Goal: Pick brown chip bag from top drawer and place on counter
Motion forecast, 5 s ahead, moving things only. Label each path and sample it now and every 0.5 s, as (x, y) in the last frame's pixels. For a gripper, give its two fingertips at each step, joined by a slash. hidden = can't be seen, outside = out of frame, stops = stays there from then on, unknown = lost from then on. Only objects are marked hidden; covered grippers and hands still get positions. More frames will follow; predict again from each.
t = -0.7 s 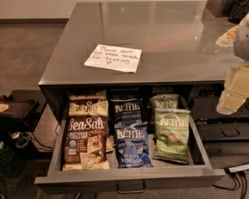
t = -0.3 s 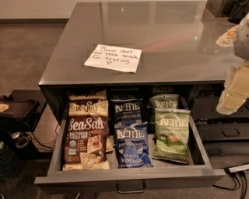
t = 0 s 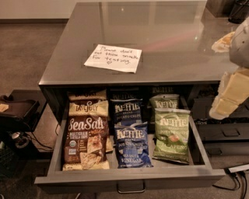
robot gripper: (215, 116)/(212, 48) (178, 124)/(183, 57) (141, 130)/(153, 69) (117, 134)/(132, 78) (110, 140)/(123, 82) (100, 147)/(108, 87) (93, 149)/(98, 91) (90, 149)/(93, 92) (89, 146)/(91, 92) (88, 142)/(89, 93) (87, 141)/(89, 94)

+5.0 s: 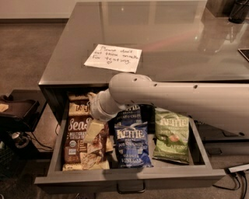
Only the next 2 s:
brown chip bag: (87, 135) (87, 136) (87, 136) (89, 135) (91, 130)
robot gripper: (87, 141)/(89, 94) (88, 133)/(88, 101) (88, 126)/(88, 107) (88, 120)/(89, 110) (90, 116)/(89, 108)

